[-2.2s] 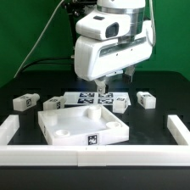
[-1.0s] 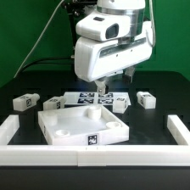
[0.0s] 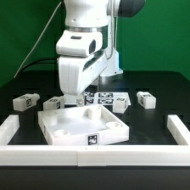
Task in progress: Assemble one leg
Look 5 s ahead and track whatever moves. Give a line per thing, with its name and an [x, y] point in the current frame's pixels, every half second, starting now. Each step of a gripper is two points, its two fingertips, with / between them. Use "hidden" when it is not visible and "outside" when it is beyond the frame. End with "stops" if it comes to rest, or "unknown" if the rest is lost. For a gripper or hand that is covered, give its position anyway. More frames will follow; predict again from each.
white square tabletop: [82, 126] [82, 126] [82, 126] [80, 126] [77, 126] [79, 126] [101, 128] [130, 131] [137, 133] [139, 133] [139, 133]
robot gripper: [81, 107]/[93, 93] [80, 114]/[83, 99] [79, 120]/[74, 104] [78, 118]/[74, 108] [77, 116]/[76, 113] [81, 116]/[80, 113] [104, 117]/[103, 114] [130, 119]/[129, 116] [136, 121]/[134, 118] [138, 125]/[133, 113] [137, 124]/[133, 108]

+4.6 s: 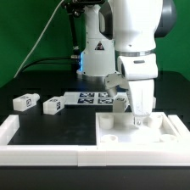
robot gripper: [139, 126]/[133, 111] [137, 123]/[134, 108] [135, 99]/[141, 88] [130, 99]/[147, 88] [131, 99]/[159, 92] [133, 98]/[161, 92] [135, 98]/[163, 92] [135, 98]/[163, 94] [137, 101]/[161, 97] [140, 102]/[158, 98] [143, 100]/[155, 98]

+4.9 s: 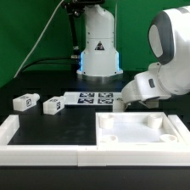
white table leg with tags: [149, 100] [153, 94] [157, 88] [154, 76] [155, 76] [158, 84] [161, 93] [165, 103] [168, 111] [171, 116] [172, 119]
robot gripper: [142, 102]/[154, 99] [146, 96]/[159, 93] [149, 90]/[163, 87] [147, 78]/[161, 75] [147, 75]/[163, 73] [149, 82]/[166, 80] [151, 91]/[169, 88] [154, 99]/[173, 96] [158, 107]/[176, 104] [161, 111]/[179, 108] [160, 114]/[181, 111]

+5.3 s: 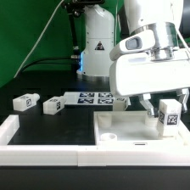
robot gripper: [155, 116]/[182, 112] [151, 118]/[185, 112] [148, 108]/[188, 102] [152, 113]/[188, 105] [153, 114]/[188, 106] [153, 113]/[188, 107] [159, 113]/[179, 109] [159, 112]/[179, 110] [161, 111]/[179, 112] [159, 108]/[185, 113] [156, 112]/[188, 112]

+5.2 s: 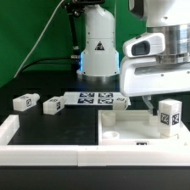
robot gripper: [155, 115]/[188, 111] [156, 118]/[187, 109] [161, 117]/[183, 110] [163, 116]/[180, 112] [163, 113]/[180, 115] [162, 112]/[181, 117] [157, 113]/[188, 116] [159, 115]/[188, 111] [163, 116]/[188, 111] [165, 116]/[184, 112] [162, 115]/[180, 114]

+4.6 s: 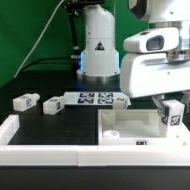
robot gripper: [165, 116]/[183, 112] [161, 115]/[180, 114] [160, 114]/[178, 116] [161, 112]/[181, 119] [157, 113]/[186, 118] [153, 117]/[188, 115] [155, 120]/[188, 112] [161, 119]/[185, 113] [161, 117]/[180, 116] [161, 115]/[179, 119] [162, 113]/[180, 121]

